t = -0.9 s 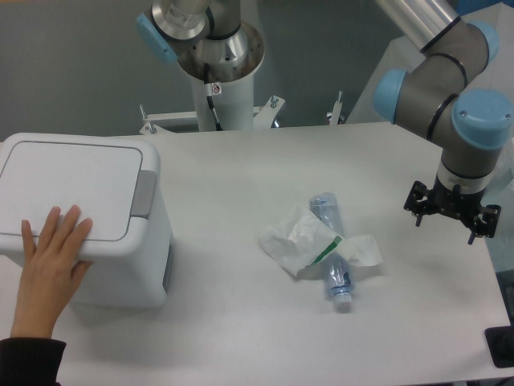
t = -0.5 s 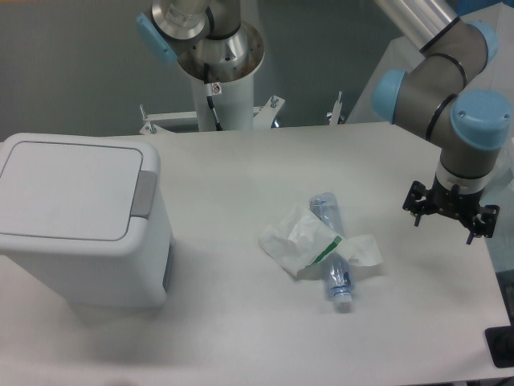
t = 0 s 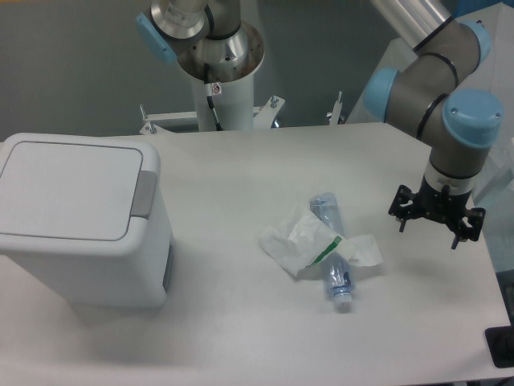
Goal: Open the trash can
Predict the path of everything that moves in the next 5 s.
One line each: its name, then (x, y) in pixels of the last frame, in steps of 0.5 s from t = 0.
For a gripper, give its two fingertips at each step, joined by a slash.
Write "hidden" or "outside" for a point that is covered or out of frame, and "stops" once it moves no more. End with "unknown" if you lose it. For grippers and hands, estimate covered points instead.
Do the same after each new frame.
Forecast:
gripper: (448, 246)/(401, 229) (428, 251)/(377, 246) (375, 263)/(323, 262) (318, 256)/(261, 254) (242, 221)/(183, 211) (218, 218)/(156, 204) (196, 204)/(138, 189) (206, 208)/(147, 193) (212, 215)/(154, 202) stops

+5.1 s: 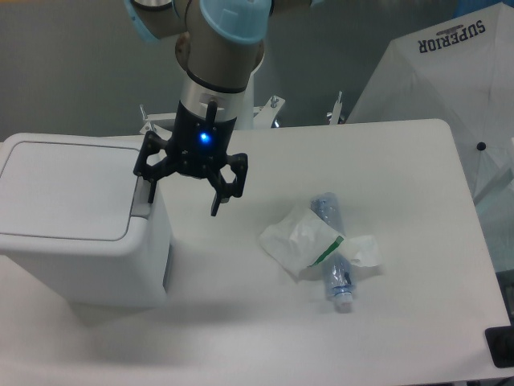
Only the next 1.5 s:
white trash can lid: (69, 191) (6, 153) (5, 161) (5, 162)
gripper: (210, 212)/(153, 199) (210, 213)/(153, 201) (210, 211)/(152, 198) (276, 221)/(218, 214)

